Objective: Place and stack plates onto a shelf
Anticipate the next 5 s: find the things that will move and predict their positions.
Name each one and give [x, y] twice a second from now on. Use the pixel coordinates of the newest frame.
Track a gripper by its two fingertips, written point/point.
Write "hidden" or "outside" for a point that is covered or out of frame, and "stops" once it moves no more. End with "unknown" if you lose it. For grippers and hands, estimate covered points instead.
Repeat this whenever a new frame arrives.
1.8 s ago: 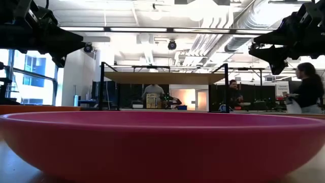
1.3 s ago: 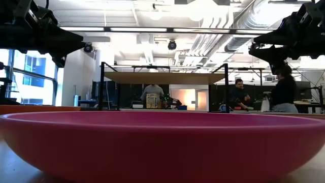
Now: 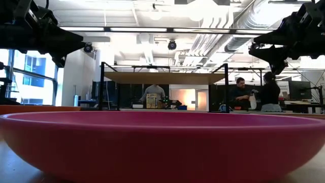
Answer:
robot's left gripper: [86, 45]/[84, 40] [86, 45]/[85, 40] [87, 42]/[85, 36] [83, 13]/[81, 7] [82, 12]/[80, 5] [83, 12]/[80, 5] [83, 14]/[81, 7] [86, 23]/[84, 17] [87, 29]/[85, 23] stops
robot's right gripper: [253, 43]/[249, 53] [252, 44]/[248, 53] [250, 42]/[248, 55] [251, 24]/[248, 37] outside/[255, 3] outside outside/[220, 10] [201, 20]/[206, 32] [192, 46]/[199, 58] [190, 75]/[200, 86] [192, 98]/[203, 106]

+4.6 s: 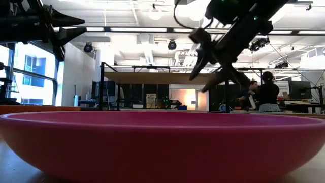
white plate: [164, 117] [164, 117] [164, 117] [164, 117] [163, 114] [162, 104] [161, 95] [163, 65] [173, 42] [182, 49] [190, 50]
robot's left gripper: [87, 29]/[85, 23] [87, 29]/[85, 23] [87, 30]/[86, 24] [87, 31]/[86, 25] [87, 31]/[86, 25] [87, 31]/[86, 25] [87, 31]/[86, 25] [87, 31]/[86, 25] [87, 31]/[86, 25] [88, 35]/[87, 30] [87, 37]/[87, 32]
robot's right gripper: [190, 82]/[201, 91] [193, 101]/[204, 108] [193, 109]/[204, 115] [195, 114]/[203, 118] [199, 116]/[199, 116] [199, 116]/[199, 116] [195, 100]/[195, 100] [192, 72]/[192, 72] [200, 53]/[200, 53] [206, 56]/[206, 56] [213, 49]/[213, 49]

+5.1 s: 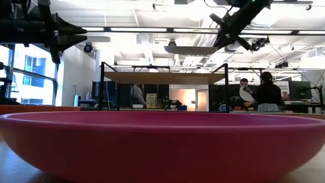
white plate: [191, 50] [187, 69] stops
robot's right gripper: [212, 51]/[212, 51] [208, 68]/[208, 68] [208, 73]/[208, 73] [209, 73]/[209, 73] [208, 72]/[210, 73] [211, 56]/[213, 57] [234, 46]/[236, 47] [247, 41]/[253, 44] [250, 30]/[255, 35] [260, 18]/[267, 22] [256, 27]/[264, 31]

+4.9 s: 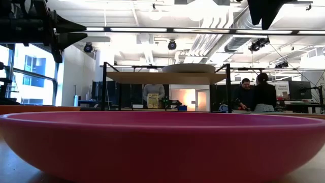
terracotta plate: [306, 128] [306, 128] [306, 128] [306, 128] [306, 128] [307, 128] [305, 118] [299, 105] [293, 94] [288, 80] [282, 62]
robot's right gripper: [257, 26]/[265, 30] [264, 45]/[271, 47] [269, 85]/[275, 85] [277, 113]/[284, 111] [278, 124]/[284, 123] [281, 123]/[282, 123] [281, 111]/[281, 111] [268, 94]/[268, 94] [262, 80]/[262, 80] [258, 65]/[258, 65] [258, 38]/[258, 38]

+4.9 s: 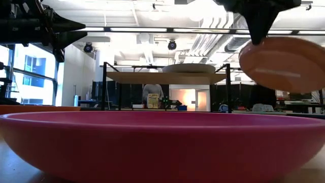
terracotta plate: [286, 65] [265, 51] [245, 43] [224, 44] [204, 47] [190, 51] [189, 56] [191, 59] [192, 61] hidden hidden
robot's left gripper: [88, 33]/[86, 28] [88, 33]/[86, 28] [88, 33]/[86, 28] [88, 33]/[86, 28] [87, 41]/[88, 36] stops
robot's right gripper: [258, 45]/[258, 45] [239, 24]/[239, 24] [223, 23]/[223, 23] [210, 27]/[210, 27] [197, 31]/[197, 31] [191, 39]/[191, 39] [194, 48]/[194, 48] [197, 54]/[197, 54] [198, 55]/[197, 55] stops

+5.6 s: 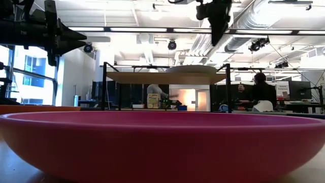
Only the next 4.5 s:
robot's left gripper: [86, 43]/[87, 38] [86, 43]/[87, 38] [88, 40]/[88, 35] [86, 21]/[84, 15] [89, 15]/[86, 9] [91, 21]/[89, 15] [91, 21]/[89, 15] [91, 21]/[89, 15] [91, 22]/[89, 16] [90, 27]/[88, 21]
robot's right gripper: [213, 44]/[214, 46] [230, 37]/[232, 41] [234, 39]/[236, 44] [212, 21]/[215, 28] [195, 32]/[197, 40] [188, 48]/[188, 56] [193, 85]/[193, 89] [192, 109]/[192, 111] [192, 121]/[193, 122] [194, 123]/[194, 123]

